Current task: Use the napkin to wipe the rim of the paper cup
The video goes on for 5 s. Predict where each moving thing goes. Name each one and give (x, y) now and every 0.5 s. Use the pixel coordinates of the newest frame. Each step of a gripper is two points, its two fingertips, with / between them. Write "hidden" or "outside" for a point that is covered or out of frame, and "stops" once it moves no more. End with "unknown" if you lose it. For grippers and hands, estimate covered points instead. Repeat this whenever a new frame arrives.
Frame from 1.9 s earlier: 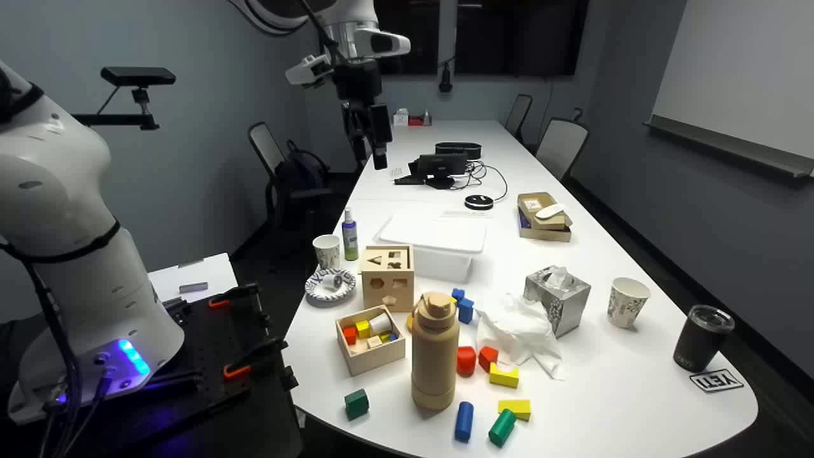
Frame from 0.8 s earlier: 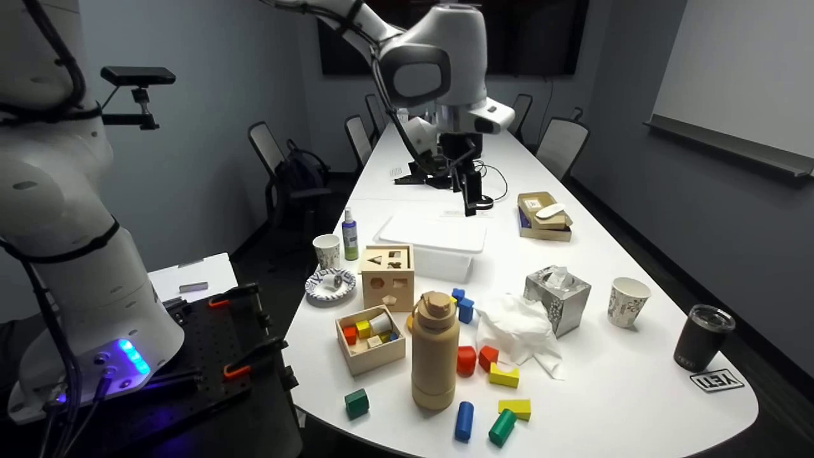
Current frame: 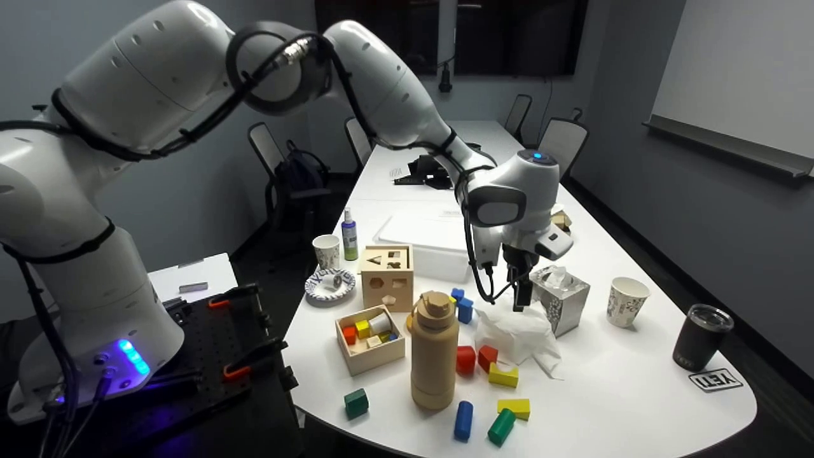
white paper napkin: (519, 326) (519, 327) (519, 328) (519, 328) (519, 324) (474, 292) (429, 259) (383, 230) (329, 250) (294, 266) (300, 269)
gripper: (519, 309)/(512, 282) (515, 327)/(510, 306) (516, 329)/(514, 323) (513, 328)/(513, 328) (520, 297)/(520, 297) (504, 242)/(504, 242) (447, 205)/(447, 204) (375, 198)/(375, 198) (311, 215)/(311, 215) (286, 244)/(286, 244) (298, 243)/(297, 243)

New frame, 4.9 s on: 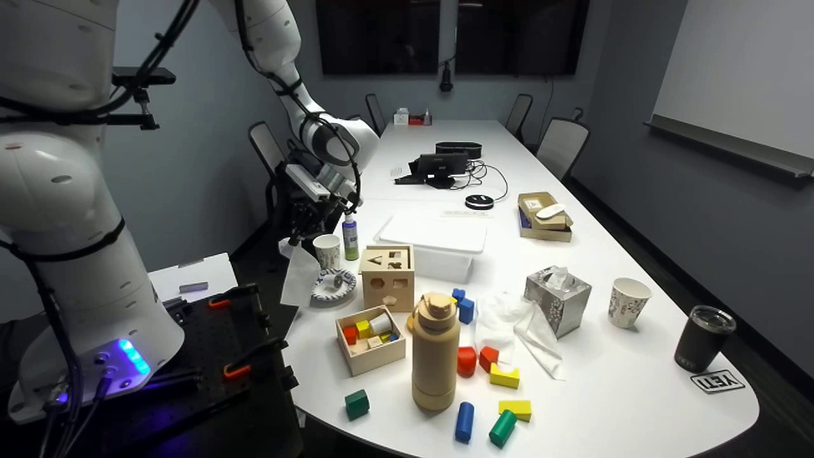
white paper napkin: (298, 272) (307, 261) (314, 247) (317, 239) (318, 246) stops
gripper: (294, 245)/(293, 244) (309, 235)/(309, 235) (313, 221)/(313, 221) (320, 209)/(320, 209) (330, 226)/(329, 225) (335, 238)/(334, 238) (332, 249)/(332, 249) (334, 248)/(334, 248) (332, 247)/(331, 246) (323, 245)/(323, 244) (332, 239)/(332, 239)

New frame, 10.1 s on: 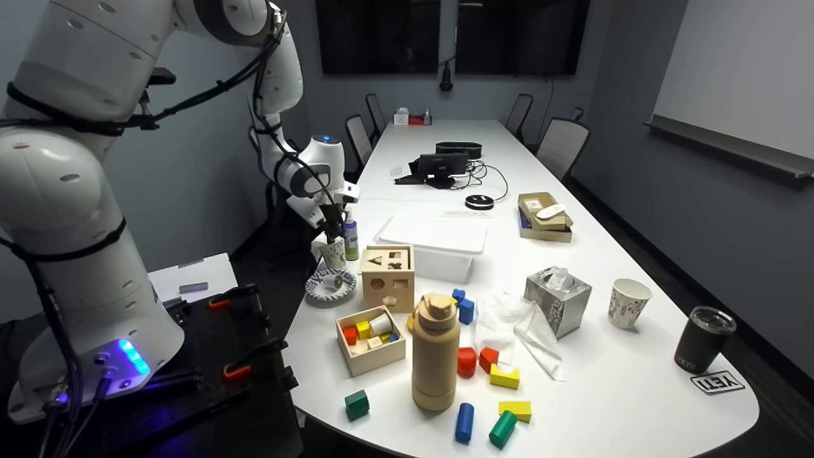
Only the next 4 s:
white paper napkin: (323, 247) (325, 244) (326, 238) (328, 224) (376, 198) (478, 202) (535, 256) (538, 305) (525, 343)
gripper: (332, 243)/(332, 243) (333, 241)/(333, 240) (329, 226)/(328, 226) (323, 204)/(323, 204) (369, 174)/(369, 174) (468, 178)/(468, 178) (525, 231)/(525, 231) (529, 269)/(529, 264) (530, 241)/(530, 227)

